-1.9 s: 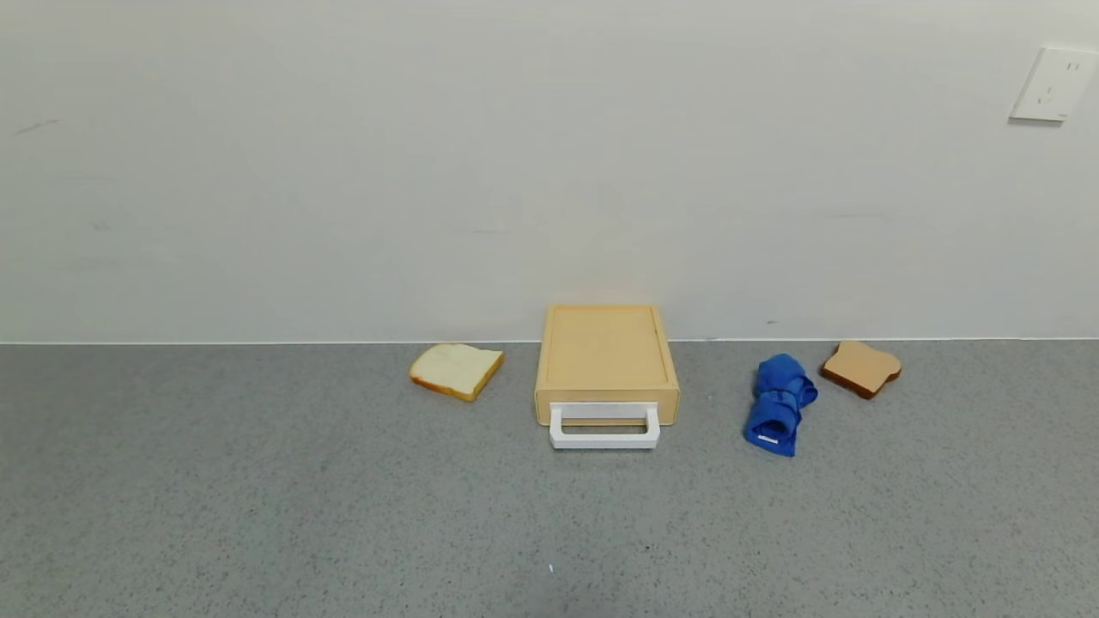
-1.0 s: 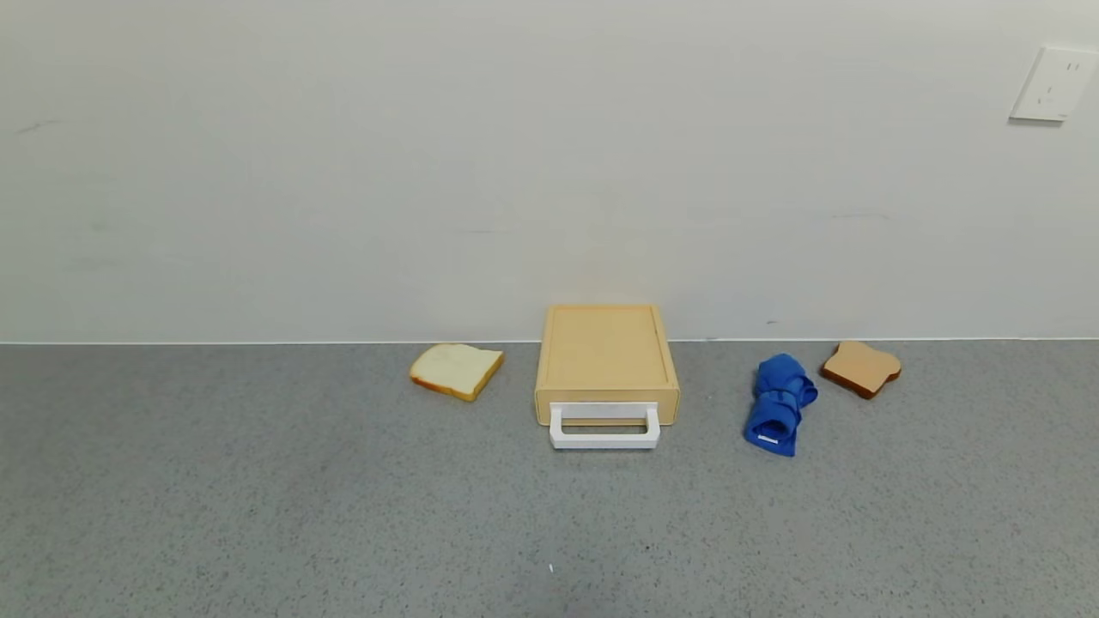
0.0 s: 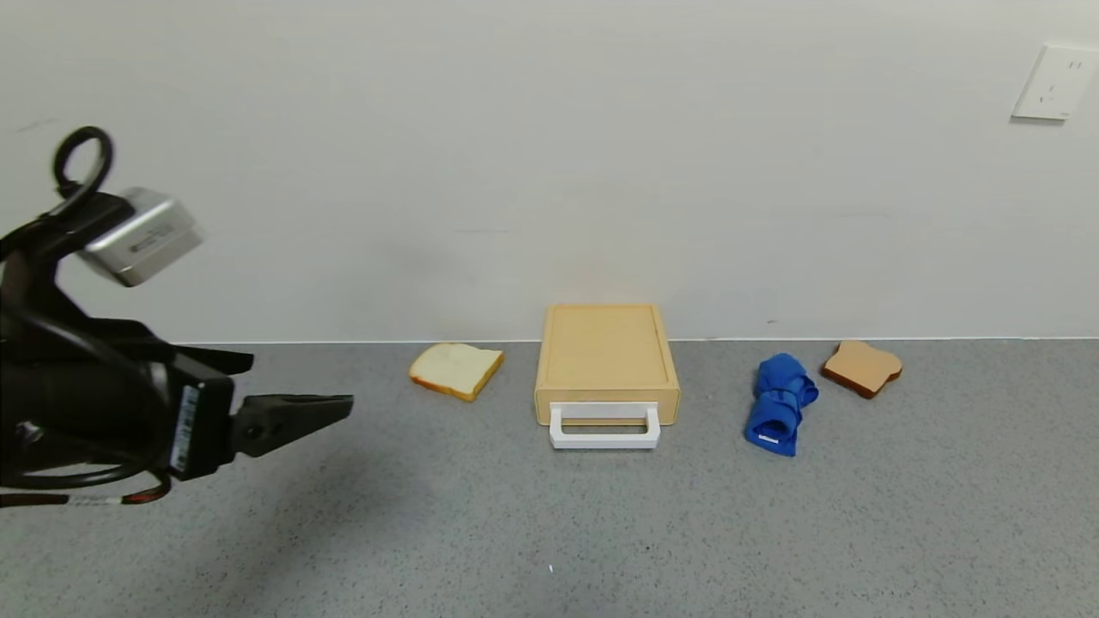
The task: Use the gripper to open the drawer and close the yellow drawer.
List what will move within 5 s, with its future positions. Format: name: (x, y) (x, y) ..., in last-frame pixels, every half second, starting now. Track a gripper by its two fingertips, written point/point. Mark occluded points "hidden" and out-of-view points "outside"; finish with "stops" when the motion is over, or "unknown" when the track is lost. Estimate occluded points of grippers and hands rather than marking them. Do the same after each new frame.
robot's left gripper: (265, 370)/(355, 410) (424, 374)/(505, 410) (510, 406)/(566, 423) (568, 405)/(573, 406) (603, 396)/(608, 396) (612, 408)/(616, 408) (612, 418)/(616, 418) (610, 420)/(614, 419) (608, 429)/(612, 428) (607, 441)/(611, 440) (606, 453)/(610, 452)

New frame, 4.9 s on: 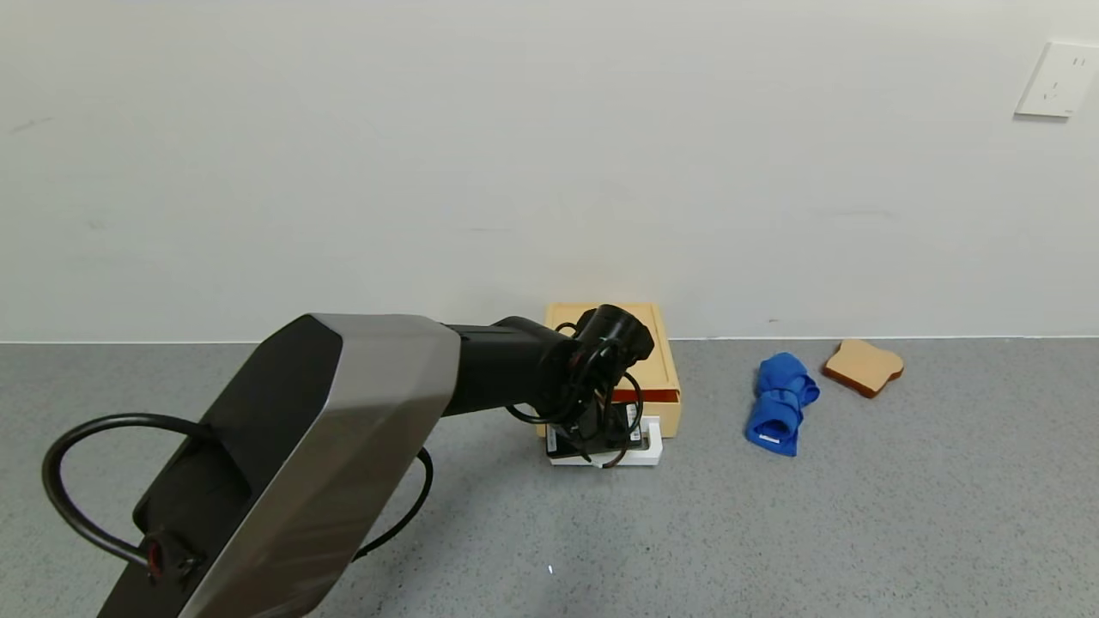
yellow drawer with white handle: (608, 386) (608, 399) (610, 417) (613, 435) (615, 455) (615, 473) stops
robot's left gripper: (605, 451)/(609, 450) (607, 469)/(611, 469) (611, 493)/(615, 493) (614, 520)/(619, 520) (614, 548)/(618, 547) (612, 570)/(617, 570) (614, 578)/(619, 578) (619, 549)/(624, 548) (582, 471)/(587, 471) (527, 402)/(532, 402) (497, 410)/(501, 411)

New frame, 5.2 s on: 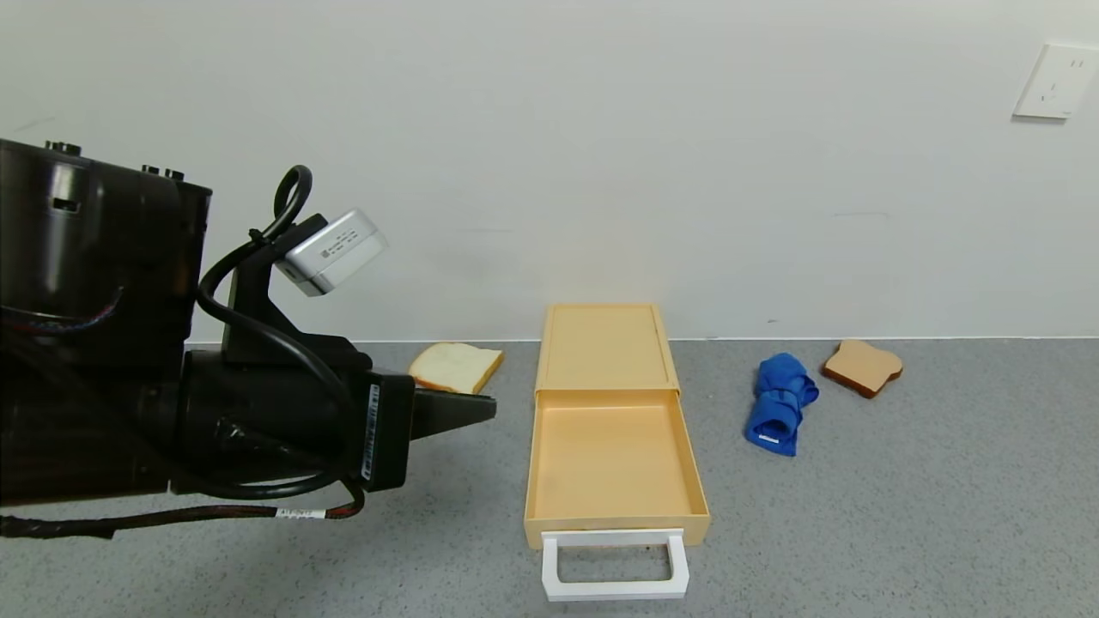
robot's left gripper: (493, 417)/(497, 418) (487, 419)/(498, 422) (470, 415)/(523, 431) (464, 414)/(534, 433) (477, 419)/(523, 431) (498, 426)/(503, 427) (498, 426)/(503, 427) (498, 445)/(503, 445) (518, 487)/(523, 487) (552, 520)/(558, 520) (567, 553)/(572, 553)

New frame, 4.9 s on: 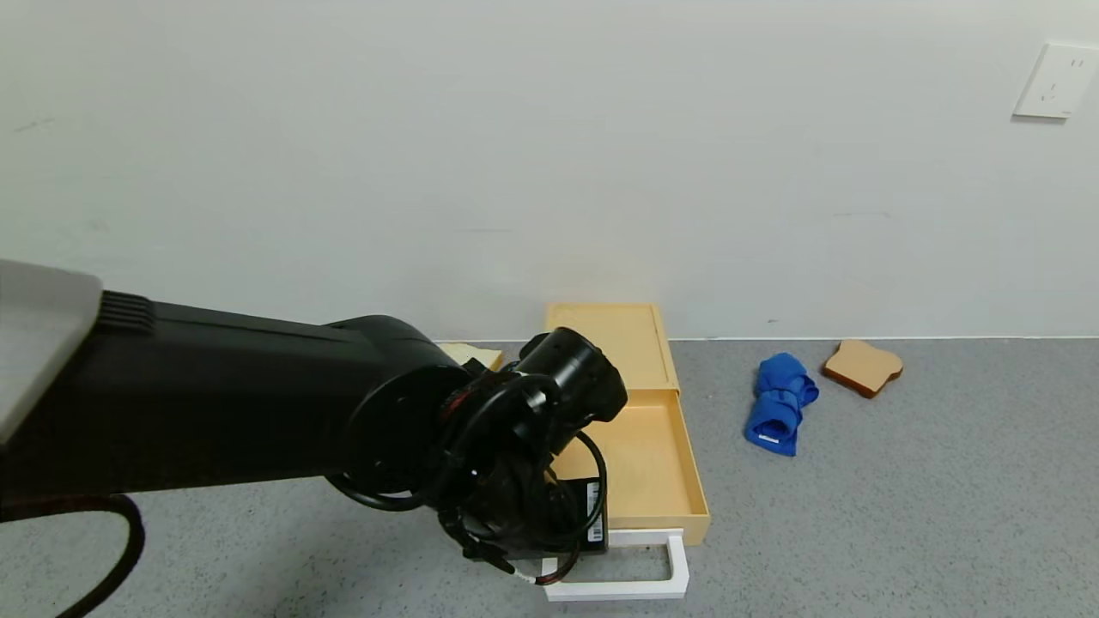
yellow drawer with white handle: (615, 481) (615, 481) (615, 481) (616, 474) (615, 465) (613, 450) (609, 430) (608, 411) (608, 399) (607, 391) (607, 382)
robot's left gripper: (564, 548)/(569, 548) (576, 558)/(581, 558) (583, 563)/(588, 563) (584, 547)/(588, 547) (590, 530)/(595, 529) (585, 506)/(590, 506) (585, 482)/(589, 482) (583, 458)/(587, 457) (594, 438)/(598, 437) (597, 418)/(600, 417) (595, 408)/(599, 407)

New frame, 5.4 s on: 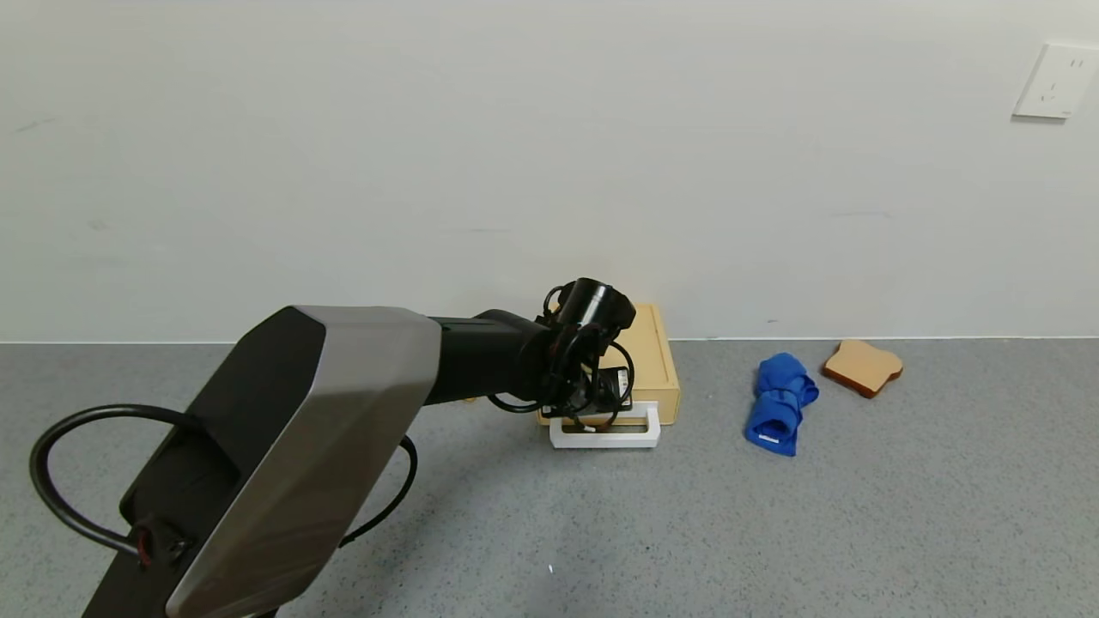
robot's left gripper: (595, 403)/(599, 402) (597, 414)/(601, 414) (584, 390)/(589, 390) (503, 335)/(508, 335) (370, 404)/(424, 413) (184, 458)/(247, 508) outside/(50, 593) outside outside outside outside

